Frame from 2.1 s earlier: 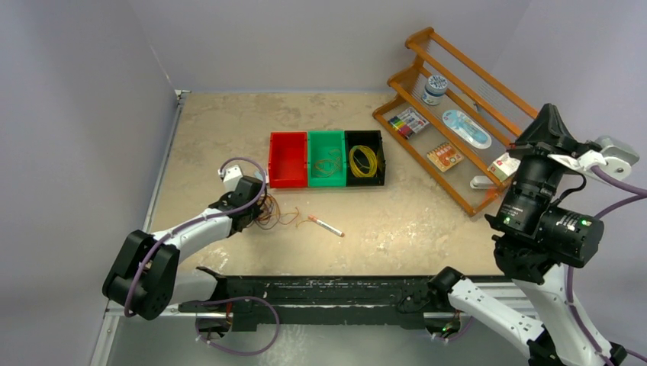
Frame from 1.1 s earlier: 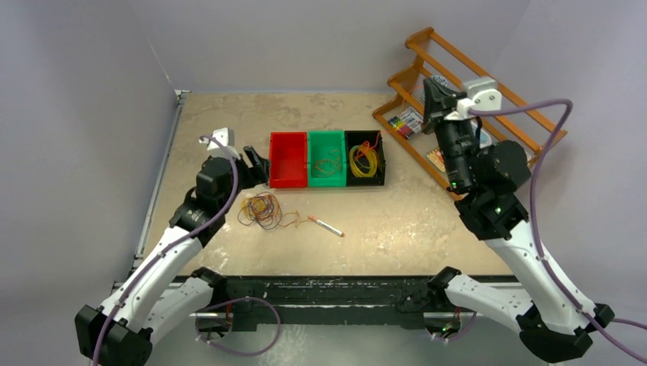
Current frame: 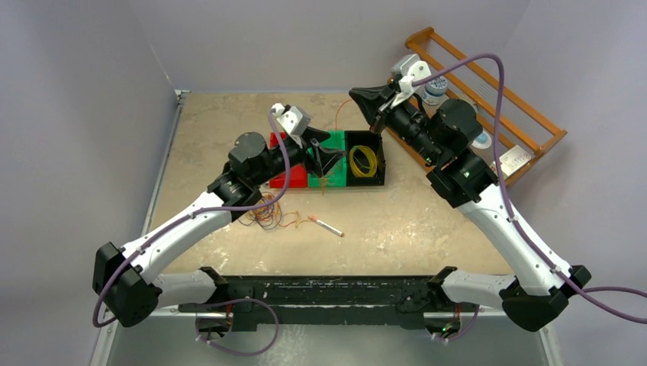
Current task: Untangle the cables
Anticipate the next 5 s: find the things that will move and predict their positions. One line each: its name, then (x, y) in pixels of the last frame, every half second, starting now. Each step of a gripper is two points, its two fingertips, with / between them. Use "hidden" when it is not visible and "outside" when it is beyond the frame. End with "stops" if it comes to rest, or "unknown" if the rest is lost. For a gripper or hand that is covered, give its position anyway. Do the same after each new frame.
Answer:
thin orange cable: (329, 157) (337, 166) (334, 156) (329, 146) (329, 141) (325, 135) (318, 128) (317, 111) (320, 110) (323, 112) (318, 113)
robot's left gripper: (331, 134)/(346, 150) (343, 128)/(348, 132) (338, 118)/(339, 118) (335, 97)/(336, 97) (338, 92)/(340, 92) (336, 75)/(337, 75) (324, 47)/(325, 47) (319, 33)/(321, 34) (324, 36)/(326, 37) (319, 26)/(320, 26) (296, 10)/(297, 11)
robot's right gripper: (352, 89)/(352, 89) (346, 92)/(346, 92) (367, 114)/(384, 107) (348, 150)/(369, 130) (312, 154)/(326, 134) (310, 153)/(313, 148) (319, 189)/(321, 187) (322, 197)/(324, 195) (334, 193)/(334, 193) (348, 195)/(348, 195) (348, 203)/(348, 203)

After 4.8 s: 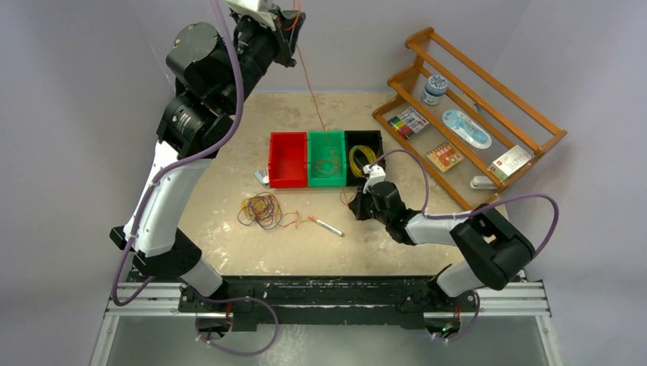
robot's left gripper: (302, 10)/(303, 11) (296, 13)/(298, 14) (305, 22)/(307, 23) (307, 22)/(309, 23) (311, 24)/(313, 25) (313, 25)/(314, 26) (314, 29)/(316, 30) (316, 54)/(317, 54) (318, 55)/(319, 56) (319, 68)/(320, 68) (322, 74)/(324, 74)
robot's right gripper: (349, 204)/(349, 204) (348, 199)/(348, 199) (347, 177)/(353, 176) (335, 180)/(350, 170) (320, 177)/(334, 167) (316, 178)/(326, 173) (321, 176)/(321, 176) (324, 143)/(324, 143) (322, 143)/(322, 143) (321, 144)/(324, 143) (333, 149)/(342, 146)

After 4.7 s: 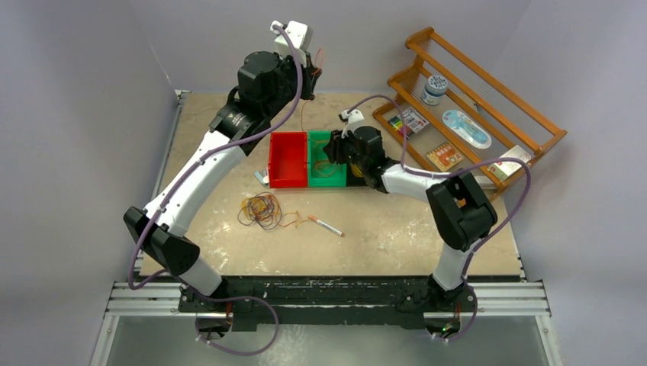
thin orange cable: (313, 118) (318, 125) (322, 132) (328, 137) (334, 138) (335, 143) (328, 152) (324, 158) (324, 163) stops
robot's left gripper: (320, 69)/(321, 70) (326, 79)/(327, 79) (333, 93)/(334, 93) (341, 109)/(342, 109) (357, 107)/(358, 107) (361, 112)/(362, 112) (331, 131)/(332, 131) (324, 138)/(325, 138) (324, 150)/(325, 150) (326, 153)/(327, 153) (319, 150)/(328, 152)
robot's right gripper: (324, 148)/(332, 145) (342, 153)/(352, 150) (351, 153)/(362, 151) (352, 157)/(363, 155) (360, 161)/(372, 159) (364, 163)/(377, 161) (361, 164)/(374, 163) (359, 166)/(372, 164) stops

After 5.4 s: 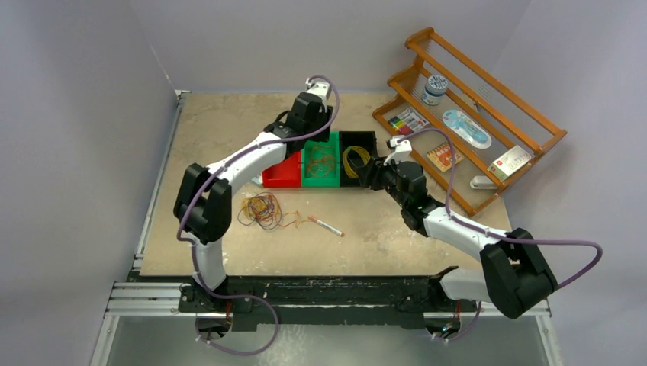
robot's left gripper: (317, 128)/(328, 131) (296, 142)/(308, 143) (266, 176)/(279, 174) (260, 179)/(272, 177) (259, 181)/(271, 179) stops
robot's right gripper: (357, 168)/(370, 166) (343, 156)/(355, 151) (330, 152)/(340, 145) (326, 156)/(332, 151) (323, 159)/(323, 159) (319, 164)/(322, 163) (325, 165)/(333, 159) (323, 154)/(334, 146) (330, 176)/(336, 172) (328, 175)/(331, 173) (327, 171)/(329, 170)

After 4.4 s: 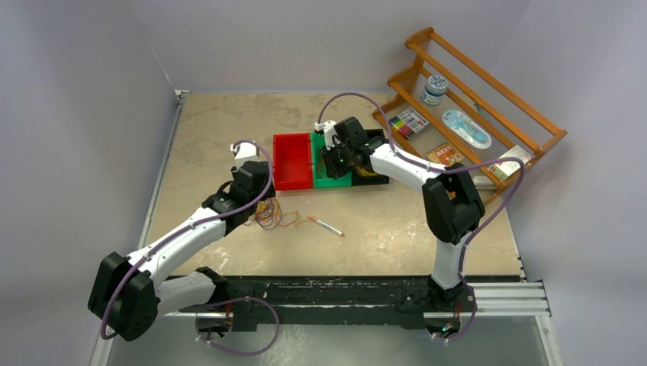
thin orange cable: (266, 210) (266, 210) (266, 210) (266, 210) (266, 210) (266, 210) (266, 210) (266, 210) (266, 210) (271, 207) (280, 190)
robot's left gripper: (255, 184)/(269, 182) (255, 184)/(269, 182) (254, 184)/(268, 181) (244, 187)/(262, 183) (243, 194)/(260, 190) (244, 209)/(260, 204) (244, 211)/(259, 206) stops
robot's right gripper: (328, 174)/(332, 172) (327, 171)/(330, 169) (327, 173)/(329, 171) (324, 159)/(334, 154) (326, 165)/(335, 158) (301, 182)/(309, 175) (283, 200)/(291, 196) (273, 202)/(280, 198) (274, 202)/(276, 201) (278, 198)/(278, 198) (277, 172)/(277, 172)

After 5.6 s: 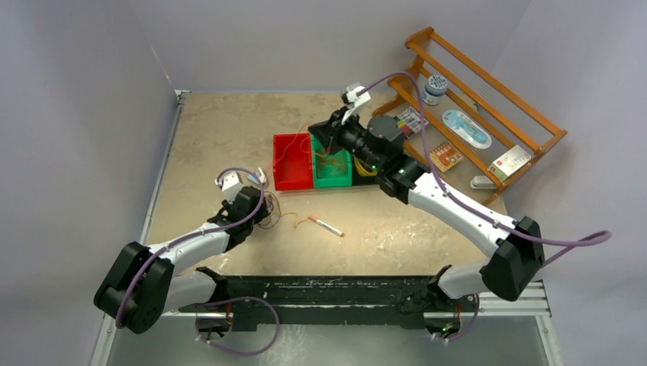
thin orange cable: (306, 148) (352, 130) (346, 124) (338, 135) (330, 145) (330, 154) (331, 160) stops
robot's left gripper: (248, 212)/(261, 206) (248, 212)/(261, 206) (246, 204)/(261, 197) (241, 193)/(257, 186) (238, 189)/(254, 182) (238, 189)/(254, 183) (238, 190)/(254, 183) (238, 190)/(254, 184) (237, 193)/(255, 186) (237, 197)/(255, 190) (236, 203)/(253, 195)
robot's right gripper: (310, 126)/(310, 126) (345, 99)/(345, 99) (346, 103)/(346, 103) (335, 113)/(335, 113) (329, 122)/(329, 122) (326, 128)/(326, 128) (325, 140)/(325, 140) (326, 150)/(326, 150) (327, 132)/(337, 128) (357, 140)/(370, 135) (364, 161)/(379, 157)

